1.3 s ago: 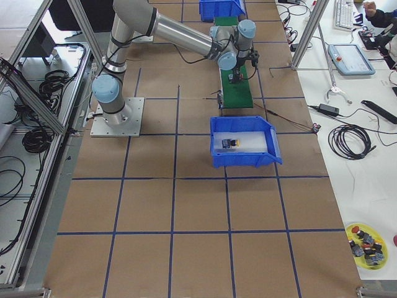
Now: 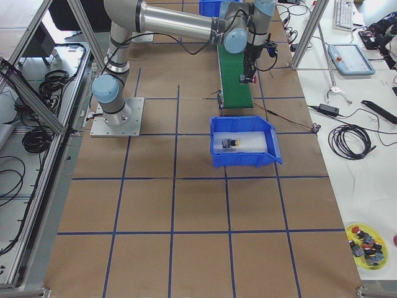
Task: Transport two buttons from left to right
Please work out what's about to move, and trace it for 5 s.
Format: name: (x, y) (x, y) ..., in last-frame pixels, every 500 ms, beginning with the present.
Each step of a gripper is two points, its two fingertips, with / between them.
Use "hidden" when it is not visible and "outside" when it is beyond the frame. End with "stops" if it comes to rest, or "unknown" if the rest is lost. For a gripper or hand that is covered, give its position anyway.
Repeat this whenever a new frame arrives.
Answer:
red-capped push button: (247, 79) (251, 98) (254, 117) (257, 137) (256, 140) stops
robot's right gripper: (244, 78)/(245, 83) (251, 106)/(253, 112) (254, 130)/(257, 136) (254, 136)/(256, 142) (253, 138)/(256, 145) (252, 139)/(255, 145) (252, 136)/(257, 146) (255, 127)/(261, 139) (251, 104)/(258, 118) (236, 67)/(238, 82) (221, 39)/(220, 52)

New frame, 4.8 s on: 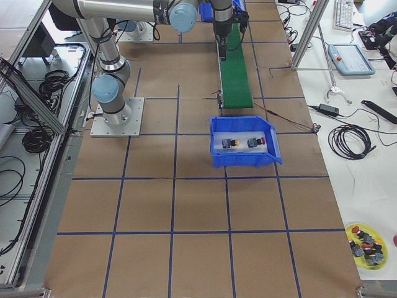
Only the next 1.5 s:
robot's right gripper: (227, 51)/(226, 65) (216, 34)/(217, 47) (214, 36)/(214, 49) (213, 39)/(214, 51)

